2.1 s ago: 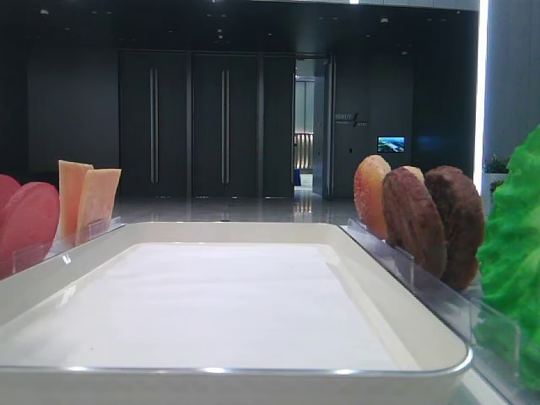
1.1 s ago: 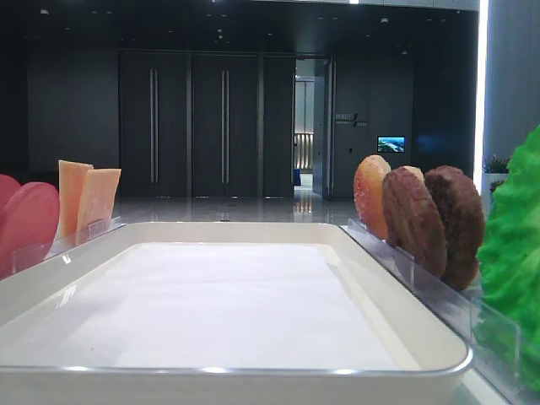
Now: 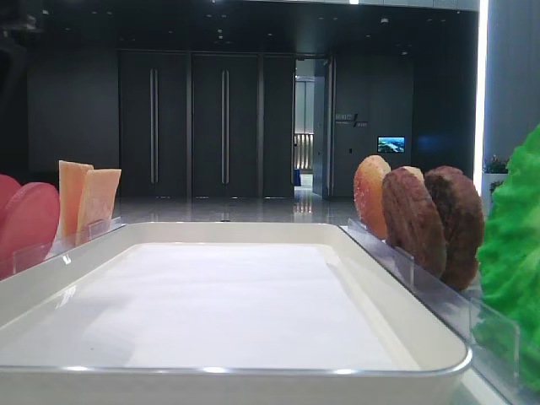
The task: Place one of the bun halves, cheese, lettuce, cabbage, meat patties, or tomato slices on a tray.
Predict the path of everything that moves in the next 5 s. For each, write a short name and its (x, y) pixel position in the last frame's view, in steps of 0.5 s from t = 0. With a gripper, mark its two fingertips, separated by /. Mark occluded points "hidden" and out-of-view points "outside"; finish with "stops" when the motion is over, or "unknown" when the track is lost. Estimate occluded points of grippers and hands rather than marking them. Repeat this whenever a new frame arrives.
bun half with pale cut face: hidden hidden hidden hidden (52, 139) (154, 174) (215, 215) (241, 251) (245, 268) (226, 295) (213, 315)
robot's left gripper: outside outside outside outside outside (150, 131)/(171, 119) (213, 214)/(232, 201) (228, 240)/(247, 228) (225, 248)/(247, 234) (168, 279)/(245, 237) (73, 241)/(156, 210)

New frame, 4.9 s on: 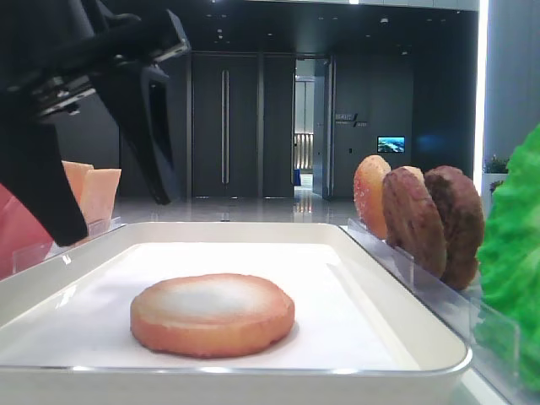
robot's left gripper: (95, 252)/(177, 219) outside/(44, 158) outside outside outside outside outside outside stops

